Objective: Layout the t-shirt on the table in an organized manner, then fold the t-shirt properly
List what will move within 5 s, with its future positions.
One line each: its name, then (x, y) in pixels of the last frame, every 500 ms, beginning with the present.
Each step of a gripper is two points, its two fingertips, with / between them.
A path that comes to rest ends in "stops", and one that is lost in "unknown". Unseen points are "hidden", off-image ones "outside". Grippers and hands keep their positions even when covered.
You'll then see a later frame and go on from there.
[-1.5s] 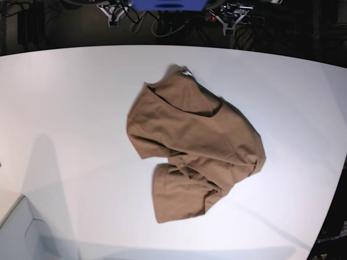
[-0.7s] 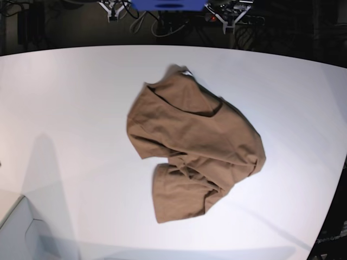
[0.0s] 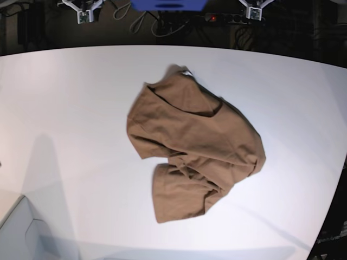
brown t-shirt: (194, 145) (194, 145) (194, 145) (194, 145) (194, 145) (195, 146) (197, 147) (193, 146) (164, 141) (160, 141) (158, 141)
robot's left gripper: (240, 13)/(240, 13) (250, 30)/(250, 30) (253, 39)/(250, 38) (261, 50)/(243, 48) (262, 68)/(244, 65) (262, 69)/(244, 66) (257, 68)/(239, 66) (261, 89)/(243, 87) (266, 136)/(247, 135) (223, 188)/(207, 189) (211, 184)/(196, 184)
robot's right gripper: (97, 17)/(96, 17) (95, 49)/(94, 49) (150, 64)/(147, 65) (173, 84)/(157, 90) (153, 87)/(138, 91) (152, 91)/(151, 91) (162, 114)/(160, 115) (156, 115)/(154, 116) (92, 116)/(91, 116) (91, 109)/(90, 109) (91, 103)/(90, 103)

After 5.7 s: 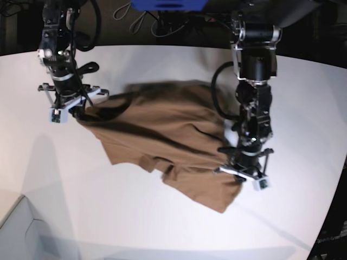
brown t-shirt: (175, 139) (167, 177) (159, 215) (157, 223) (166, 180) (175, 155) (175, 154) (175, 154) (175, 154) (176, 154) (179, 152)
robot's left gripper: (237, 185)/(236, 185) (280, 214)/(279, 215) outside outside (244, 144)/(244, 145) (246, 116)/(242, 120) (248, 123)/(239, 129) (276, 115)/(268, 123) (279, 128)/(271, 137) (274, 126)/(274, 126) (304, 124)/(304, 124)
robot's right gripper: (81, 117)/(80, 116) (59, 153)/(58, 152) (41, 236)/(40, 236) outside/(28, 259) (67, 141)/(66, 141) (78, 107)/(77, 107) (91, 103)/(78, 101) (70, 102)/(56, 98) (71, 103)/(57, 98) (69, 107)/(55, 102) (70, 114)/(54, 111)

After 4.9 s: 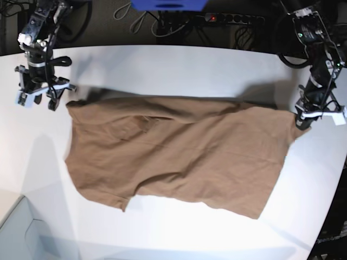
brown t-shirt: (178, 152) (183, 149) (187, 147) (187, 147) (187, 147) (188, 147) (187, 147) (184, 146) (179, 143) (177, 140) (177, 140)
robot's left gripper: (301, 128)/(301, 128) (305, 110)/(304, 111) (305, 109)/(305, 110) (305, 110)/(305, 110) (305, 109)/(305, 110) (303, 106)/(302, 106) stops
robot's right gripper: (56, 108)/(42, 102) (110, 135)/(94, 137) (124, 131)/(108, 133) (123, 131)/(122, 132) (121, 136)/(120, 136) (125, 136)/(111, 138) (123, 132)/(117, 132) (103, 144)/(101, 144) (106, 128)/(104, 128) (111, 123)/(100, 124) (105, 124)/(104, 124)

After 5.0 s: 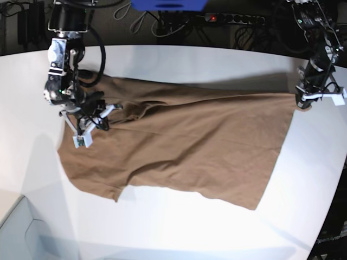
brown t-shirt: (177, 140) (176, 138) (175, 137) (175, 136) (175, 136) (174, 136) (172, 134) (167, 129) (164, 122) stops
robot's left gripper: (302, 107)/(302, 108) (302, 107)/(301, 107) (302, 107)/(301, 107) (302, 107)/(301, 108) (302, 107)/(301, 108) (302, 107)/(301, 108) (302, 107)/(301, 108) (301, 109)/(301, 109) (287, 111)/(287, 112) stops
robot's right gripper: (105, 124)/(104, 124) (103, 129)/(101, 130) (107, 114)/(102, 115) (118, 113)/(106, 114) (148, 105)/(134, 109) (148, 102)/(138, 104) (133, 88)/(132, 88) (119, 52)/(118, 52) (121, 40)/(119, 39) (96, 43)/(91, 39) (88, 61)/(81, 56)

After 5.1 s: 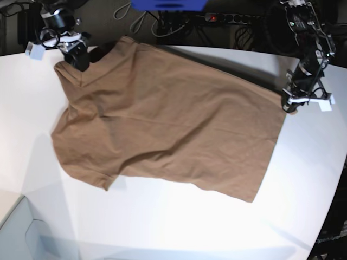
brown t-shirt: (163, 121) (163, 121) (162, 119) (164, 117) (168, 120) (175, 130) (181, 138) (181, 138) (182, 139) (182, 138) (180, 135)
robot's left gripper: (287, 111)/(287, 111) (287, 110)/(287, 110) (285, 110)/(285, 110) (293, 91)/(288, 99) (300, 118)/(287, 136) (266, 140)/(248, 155) (287, 136)/(269, 150) stops
robot's right gripper: (86, 67)/(78, 63) (105, 85)/(98, 79) (68, 58)/(63, 49) (72, 69)/(66, 61) (87, 99)/(79, 94) (87, 117)/(79, 110) (100, 157)/(92, 151) (90, 140)/(81, 137) (96, 99)/(87, 94) (106, 89)/(105, 89) (106, 61)/(105, 60)

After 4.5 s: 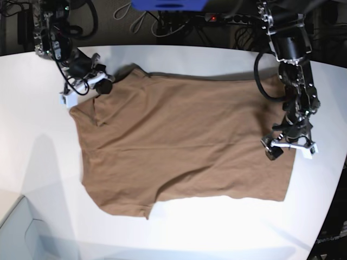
brown t-shirt: (182, 139) (180, 135) (179, 132) (179, 132) (179, 132) (177, 137) (174, 145) (171, 152) stops
robot's left gripper: (288, 138)/(269, 152) (288, 138)/(269, 152) (288, 138)/(269, 152) (288, 138)/(269, 152) (288, 137)/(269, 151) (287, 139)/(268, 153) (276, 163)/(259, 179) (283, 149)/(263, 163) (293, 90)/(275, 105) (277, 95)/(271, 99) (275, 99)/(274, 99)
robot's right gripper: (108, 90)/(107, 89) (102, 61)/(101, 61) (127, 49)/(124, 47) (88, 42)/(85, 39) (93, 111)/(91, 110) (107, 111)/(106, 111) (90, 135)/(90, 134) (87, 136)/(87, 135) (81, 111)/(81, 111) (82, 99)/(82, 99) (78, 86)/(78, 86)

